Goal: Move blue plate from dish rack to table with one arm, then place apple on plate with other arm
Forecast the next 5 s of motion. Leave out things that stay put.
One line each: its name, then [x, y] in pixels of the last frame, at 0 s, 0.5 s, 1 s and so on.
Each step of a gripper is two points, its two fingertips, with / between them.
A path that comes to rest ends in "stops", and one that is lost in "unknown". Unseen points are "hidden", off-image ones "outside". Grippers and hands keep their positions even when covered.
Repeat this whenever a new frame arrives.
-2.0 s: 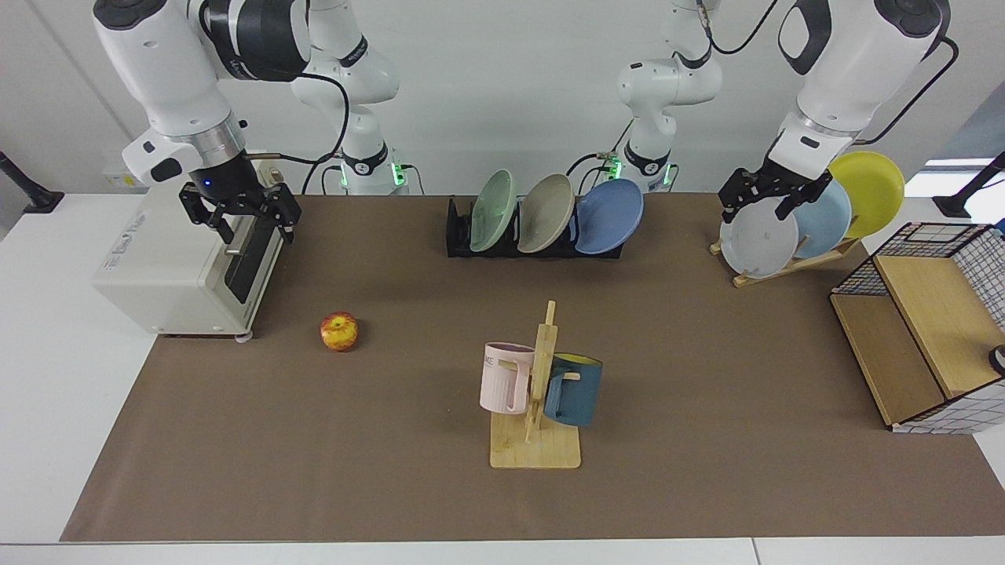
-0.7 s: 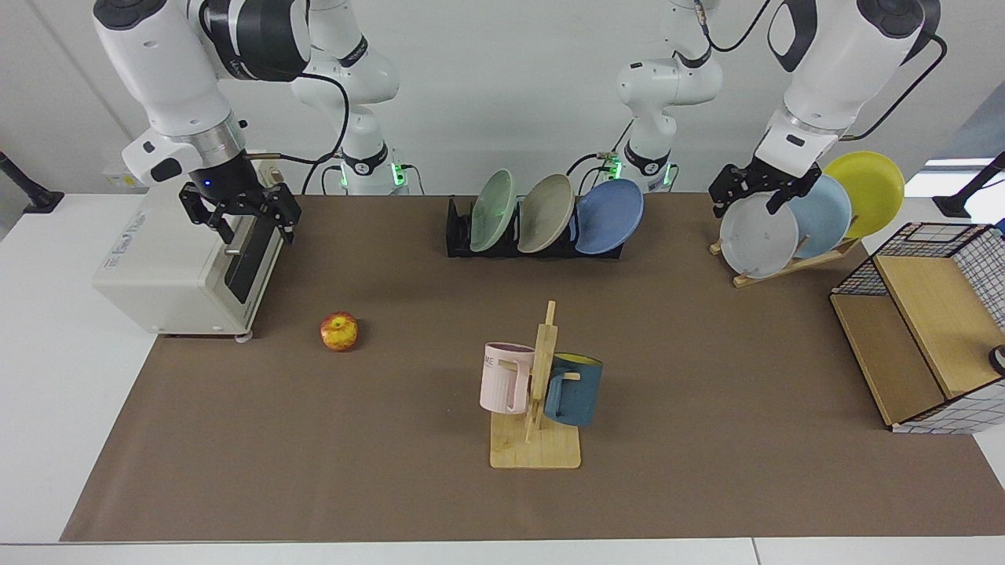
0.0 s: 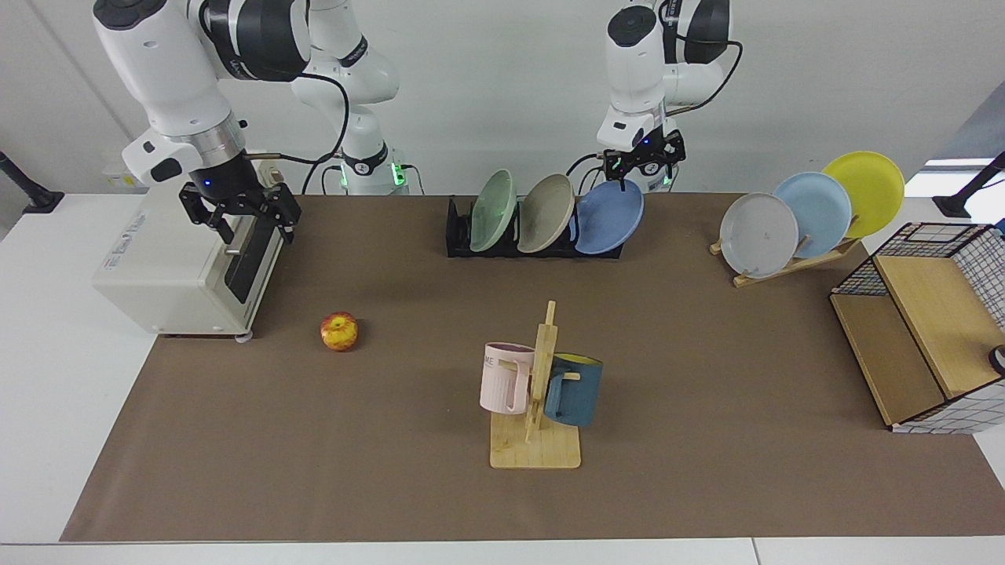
blue plate: [608, 217] [608, 217] [608, 217] [607, 217] [605, 210] [611, 198] [619, 215] [589, 275] [544, 298] [520, 294] [522, 296]
robot's left gripper: [624, 189]/[666, 177] [621, 195]/[661, 181] [619, 205]/[658, 192] [633, 204]/[645, 201] [634, 194]/[637, 194] [639, 168]/[641, 167] [661, 183]/[664, 181] [627, 247]/[629, 246] [575, 275]/[577, 274] [552, 275]/[554, 274] [547, 278]/[558, 273]
robot's right gripper: [233, 241]/[288, 241] [233, 241]/[288, 241] [233, 241]/[288, 241] [233, 241]/[288, 241] [233, 241]/[288, 241] [233, 241]/[288, 241] [233, 241]/[288, 241] [234, 241]/[290, 241] [276, 285]/[330, 282] [301, 331]/[349, 328] [315, 341]/[360, 338]

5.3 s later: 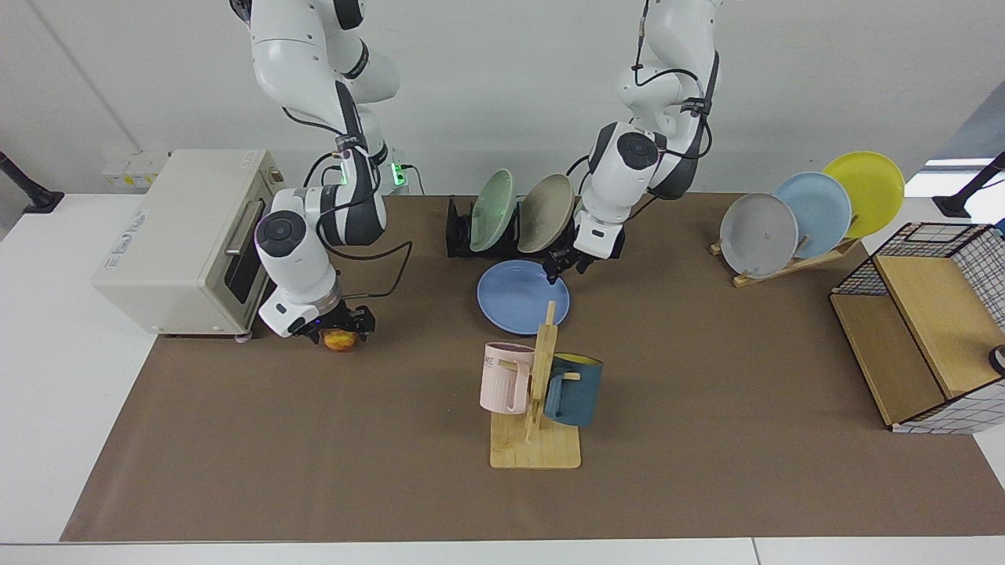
red-yellow apple: [339, 331] [341, 333] [335, 329] [348, 307] [416, 289] [493, 295] [519, 300] stops
robot's left gripper: [550, 283]/[576, 273] [602, 270]/[640, 256] [678, 234]/[721, 222] [741, 207]/[787, 201] [748, 210]/[795, 205] [742, 209]/[790, 206] [741, 209]/[790, 206] [742, 208]/[790, 205] [748, 199]/[797, 196] [753, 194]/[802, 190] [753, 193]/[802, 189]
robot's right gripper: [319, 340]/[363, 338] [326, 337]/[362, 335] [325, 341]/[357, 338] [313, 307]/[350, 304] [408, 288]/[444, 287] [480, 299]/[513, 301] [503, 308]/[534, 310] [501, 301]/[537, 305] [470, 299]/[516, 298] [349, 320]/[401, 311] [260, 301]/[314, 295]

